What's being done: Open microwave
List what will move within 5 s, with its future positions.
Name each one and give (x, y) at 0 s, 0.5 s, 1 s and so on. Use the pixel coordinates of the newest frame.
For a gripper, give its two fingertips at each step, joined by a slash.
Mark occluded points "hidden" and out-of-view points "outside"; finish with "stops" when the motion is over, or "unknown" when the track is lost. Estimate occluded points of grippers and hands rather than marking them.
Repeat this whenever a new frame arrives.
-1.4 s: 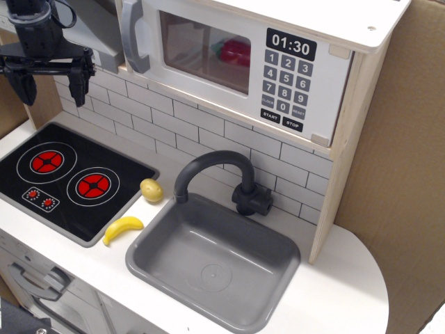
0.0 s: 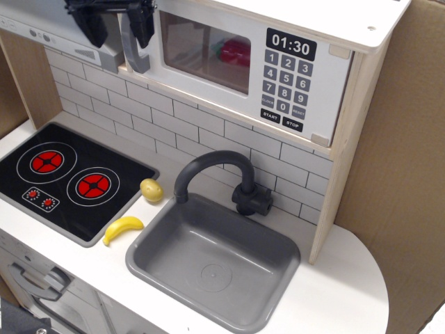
white microwave door: (230, 64) (230, 64) (230, 64) (228, 65) (220, 72) (220, 72) (220, 72) (220, 72) (215, 77) (206, 93) (202, 114)
black robot gripper: (99, 47)/(144, 48) (106, 32)/(145, 37) (115, 40)/(131, 46) (112, 46)/(128, 52) (90, 66)/(109, 71) (42, 26)/(93, 31) outside outside (76, 51)/(127, 52) (71, 70)/(124, 76) (95, 99)/(146, 110)

